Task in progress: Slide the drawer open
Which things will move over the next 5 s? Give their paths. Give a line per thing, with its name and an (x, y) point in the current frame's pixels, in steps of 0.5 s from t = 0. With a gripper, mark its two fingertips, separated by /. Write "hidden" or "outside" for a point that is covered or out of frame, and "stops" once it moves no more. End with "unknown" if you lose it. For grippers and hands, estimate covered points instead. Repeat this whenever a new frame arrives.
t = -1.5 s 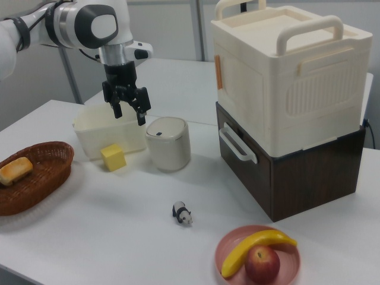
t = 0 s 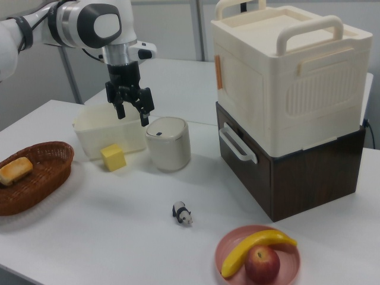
black robot gripper: (121, 118)/(145, 125) (122, 119)/(145, 126) (122, 119)/(146, 126) (122, 119)/(146, 127) (131, 120)/(156, 126) (150, 123)/(178, 126) (183, 131)/(215, 125) (202, 142)/(229, 131) (205, 148)/(231, 136) (206, 154)/(232, 142) (208, 160)/(233, 147)

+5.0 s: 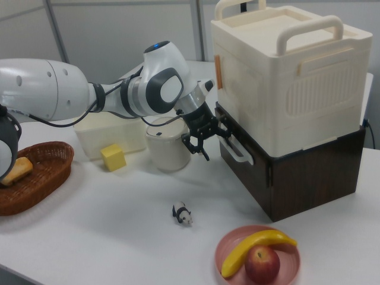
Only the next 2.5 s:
dark wooden drawer with white handle: (277, 131) (265, 135) (254, 139) (246, 142) stops
black robot gripper: (208, 160)/(233, 148) (193, 161)/(218, 149) (178, 161)/(203, 150) (160, 155)/(187, 146) (138, 138)/(171, 134) (129, 124)/(157, 129)

